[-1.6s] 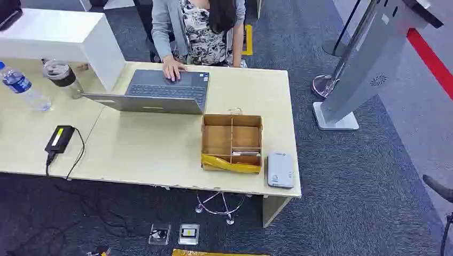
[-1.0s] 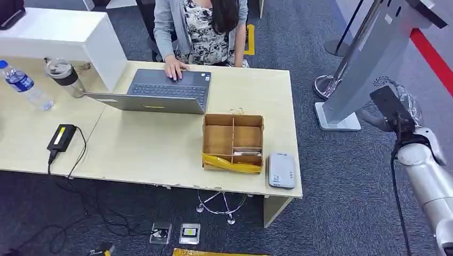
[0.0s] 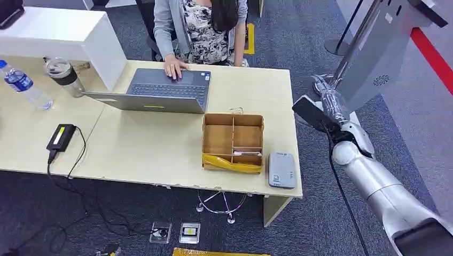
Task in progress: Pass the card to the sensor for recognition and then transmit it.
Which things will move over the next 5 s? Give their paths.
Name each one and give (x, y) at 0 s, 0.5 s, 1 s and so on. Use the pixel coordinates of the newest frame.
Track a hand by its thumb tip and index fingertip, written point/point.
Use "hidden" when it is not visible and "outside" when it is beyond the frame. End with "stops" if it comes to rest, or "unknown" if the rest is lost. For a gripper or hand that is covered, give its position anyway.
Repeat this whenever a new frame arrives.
robot hand: (304, 103)/(313, 76) (302, 101)/(309, 77) (300, 98)/(306, 77) (298, 98)/(304, 77) (297, 100)/(302, 77) (296, 100)/(302, 77) (295, 99)/(301, 74) (294, 102)/(299, 73) (292, 104)/(297, 73) (288, 104)/(294, 75) (286, 103)/(291, 76)

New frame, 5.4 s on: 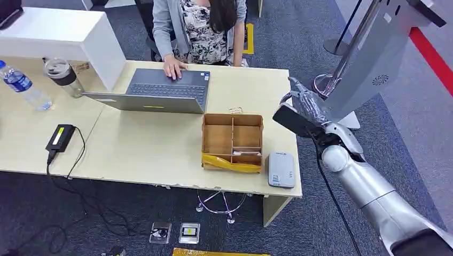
yellow card: (236, 112) (236, 112) (236, 112) (236, 112) (236, 112) (236, 112) (236, 112) (236, 112) (236, 112) (251, 94) (268, 102)
robot hand: (282, 100)/(289, 78) (285, 104)/(285, 78) (284, 105)/(286, 78) (283, 107)/(286, 79) (283, 110)/(287, 79) (282, 112)/(287, 78) stops
human hand on the right: outside outside outside outside outside outside outside outside (224, 94)/(228, 100) (249, 88)/(248, 95) (265, 98)/(270, 104)

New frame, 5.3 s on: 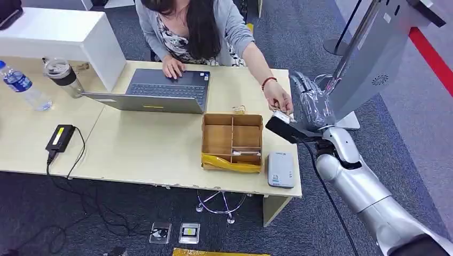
yellow card: (279, 110) (286, 104) (289, 105) (295, 115) (298, 136) (296, 148) (297, 152) (294, 139) (289, 122) (285, 105) (249, 85)
robot hand: (280, 115)/(290, 76) (286, 109)/(286, 91) (287, 106)/(284, 100) (294, 116)/(290, 112) (297, 136)/(293, 133) (295, 149)/(290, 146) (296, 152)/(291, 150) (293, 140)/(287, 137) (288, 123)/(282, 121) (283, 107)/(277, 104) (250, 89)/(243, 84)
human hand on the right: (273, 107)/(283, 112) (278, 100)/(286, 102) (269, 95)/(279, 99) (224, 54)/(225, 59) (211, 54)/(213, 61) (209, 55)/(211, 62) (210, 54)/(210, 62) (210, 55)/(211, 62) (210, 56)/(211, 63) (210, 58)/(212, 64) (217, 67)/(226, 75)

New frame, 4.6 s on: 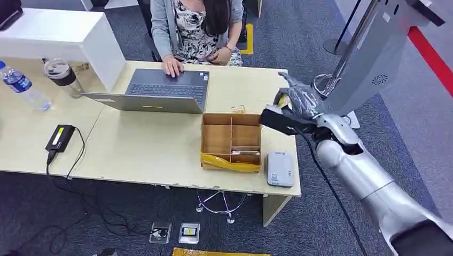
yellow card: (284, 102) (240, 81) (222, 94) hidden hidden (243, 90) stops
robot hand: (282, 104)/(276, 100) (241, 85)/(234, 80) (226, 97)/(219, 92) (217, 100)/(212, 73) (227, 107)/(231, 77) (237, 115)/(250, 82) (227, 149)/(240, 101) (223, 162)/(229, 115) (220, 156)/(223, 112) (224, 155)/(225, 114) (224, 153)/(223, 110)
human hand on the right: (210, 58)/(212, 64) (219, 69)/(229, 78) (210, 82)/(219, 83) (213, 60)/(221, 66) (235, 49)/(240, 65) (257, 39)/(259, 63) (262, 46)/(266, 66) (251, 73)/(263, 85) (249, 79)/(262, 89) (250, 80)/(263, 87) outside

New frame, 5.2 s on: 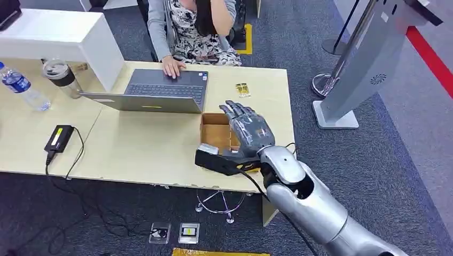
robot hand: (222, 151)/(220, 107) (229, 160)/(224, 112) (231, 159)/(229, 116) (231, 160)/(227, 120) (231, 163)/(227, 124) (237, 165)/(235, 126) (243, 166)/(241, 127) (244, 165)/(244, 127) (245, 165)/(244, 131) (246, 161)/(245, 137) (247, 157)/(245, 143)

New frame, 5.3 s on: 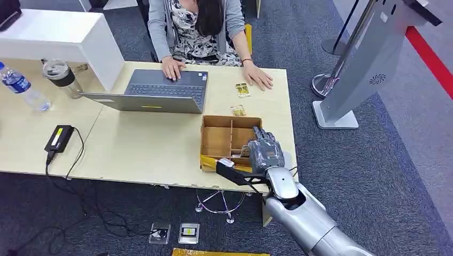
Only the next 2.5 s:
white card: (243, 153) (238, 134) (231, 94) hidden hidden hidden
robot hand: (247, 154)/(245, 147) (243, 135)/(240, 127) (237, 91)/(233, 84) (232, 71)/(232, 59) (228, 71)/(237, 50) (225, 71)/(239, 44)
human hand on the right: (251, 84)/(264, 90) (251, 84)/(264, 90) (233, 67)/(240, 74) (229, 58)/(234, 65) (236, 56)/(243, 63) (240, 54)/(248, 62)

